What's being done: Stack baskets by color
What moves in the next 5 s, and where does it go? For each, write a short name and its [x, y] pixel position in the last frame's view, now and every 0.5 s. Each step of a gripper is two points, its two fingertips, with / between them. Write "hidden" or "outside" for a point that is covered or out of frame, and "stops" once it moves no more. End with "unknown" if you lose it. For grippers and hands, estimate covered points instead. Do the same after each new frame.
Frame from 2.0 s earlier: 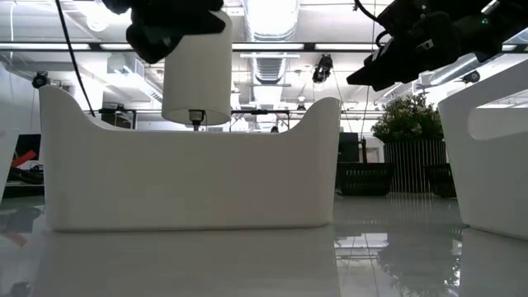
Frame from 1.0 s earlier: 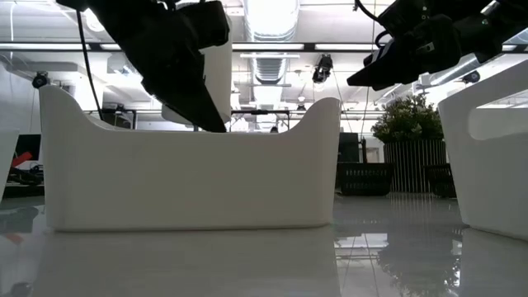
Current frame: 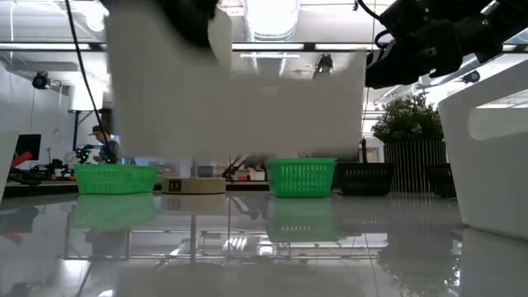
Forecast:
white plastic bin: [234, 101] [169, 3] [75, 30] [16, 59] [2, 90] [3, 106] [5, 110] [7, 111] [7, 110] [6, 108] [3, 104]
robot's left gripper: [223, 82]/[223, 82] outside outside outside outside outside outside outside outside outside outside
robot's right gripper: [348, 81]/[348, 81] [354, 95]/[354, 95] [358, 103]/[358, 103] [369, 117]/[369, 117] [374, 123]/[374, 123] [374, 123]/[374, 123] [374, 123]/[374, 123] [375, 124]/[375, 124] [394, 113]/[394, 113] [413, 109]/[413, 109] [411, 104]/[411, 104]

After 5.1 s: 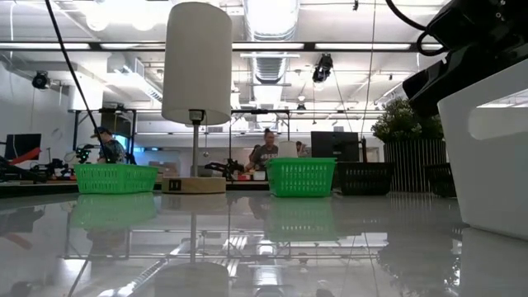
white plastic bin: [2, 103] [4, 108] [5, 112] [6, 115] [10, 120] [10, 124] [12, 136] [12, 136] [15, 138] [16, 142] [15, 145]
robot's left gripper: outside outside outside outside outside outside outside [66, 62]/[65, 55] outside outside [190, 12]/[190, 11]

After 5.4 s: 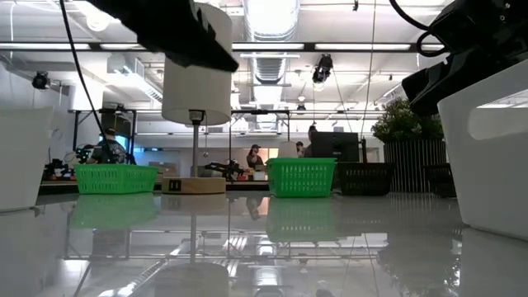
robot's left gripper: [229, 65]/[229, 65] [212, 58]/[212, 58] [206, 49]/[205, 49] [185, 56]/[185, 56] [181, 50]/[181, 50] [179, 51]/[179, 51] [179, 52]/[179, 52] [183, 54]/[183, 54] [184, 59]/[184, 59] stops
robot's right gripper: [412, 106]/[412, 106] [367, 90]/[367, 90] [351, 74]/[351, 74] [367, 88]/[367, 88] [342, 77]/[342, 77] [343, 90]/[347, 92] [373, 122]/[366, 121] [404, 116]/[403, 118] [462, 130]/[451, 132] [499, 134]/[488, 136] [515, 168]/[501, 167]

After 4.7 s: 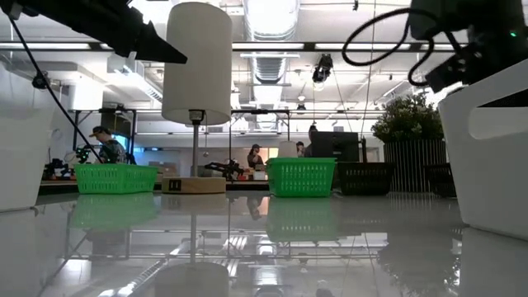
black slotted basket: [454, 180] [454, 180] [425, 126] [375, 89] [354, 104] [357, 125] [361, 145] [362, 153] [363, 157] [363, 162] [364, 170]
robot's right gripper: [521, 148]/[506, 149] [511, 175]/[503, 174] [451, 108]/[451, 108] [370, 61]/[370, 61] [340, 114]/[340, 114] [343, 138]/[343, 137] [355, 139]/[354, 139] [350, 150]/[351, 149] [351, 155]/[352, 153] [346, 136]/[347, 133] [355, 161]/[355, 161]

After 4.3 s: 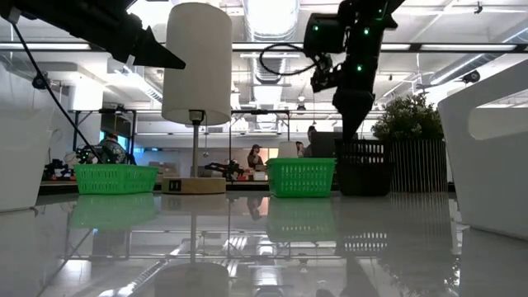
black slotted basket: [363, 159] [363, 167] [364, 176] stops
green slotted basket: [116, 178] [116, 178] [116, 178] [116, 178] [116, 178] [116, 178] [116, 178] [116, 178] [112, 175] [124, 153] [146, 117]
robot's left gripper: [182, 64]/[182, 64] [181, 66]/[181, 66] [181, 67]/[181, 67] [181, 67]/[181, 67] [176, 82]/[176, 82] [100, 142]/[100, 142] [104, 152]/[107, 154] [116, 161]/[119, 169] [119, 170]/[121, 177] [124, 169]/[124, 170] [107, 135]/[107, 135]
robot's right gripper: [346, 141]/[347, 137] [349, 155]/[349, 155] [351, 140]/[351, 140] [334, 108]/[334, 108] [336, 104]/[336, 104] [336, 104]/[336, 104] [336, 104]/[336, 104] [337, 105]/[336, 105] [339, 109]/[339, 109] stops

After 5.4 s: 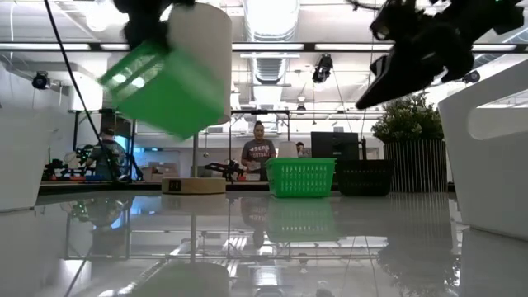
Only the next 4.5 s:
green slotted basket: [163, 89] [280, 87] [285, 117] [292, 147] [299, 172] stops
robot's left gripper: [170, 55]/[170, 54] [291, 65]/[292, 64] [302, 105]/[305, 104] [299, 115]/[305, 113] [307, 100]/[312, 98] [296, 53]/[296, 48] [250, 27]/[248, 19] stops
robot's right gripper: [356, 107]/[356, 107] [373, 52]/[373, 52] [392, 37]/[391, 37] [392, 33]/[392, 33] [393, 35]/[393, 35] [394, 24]/[394, 24] [409, 27]/[409, 28] outside/[516, 57] outside outside

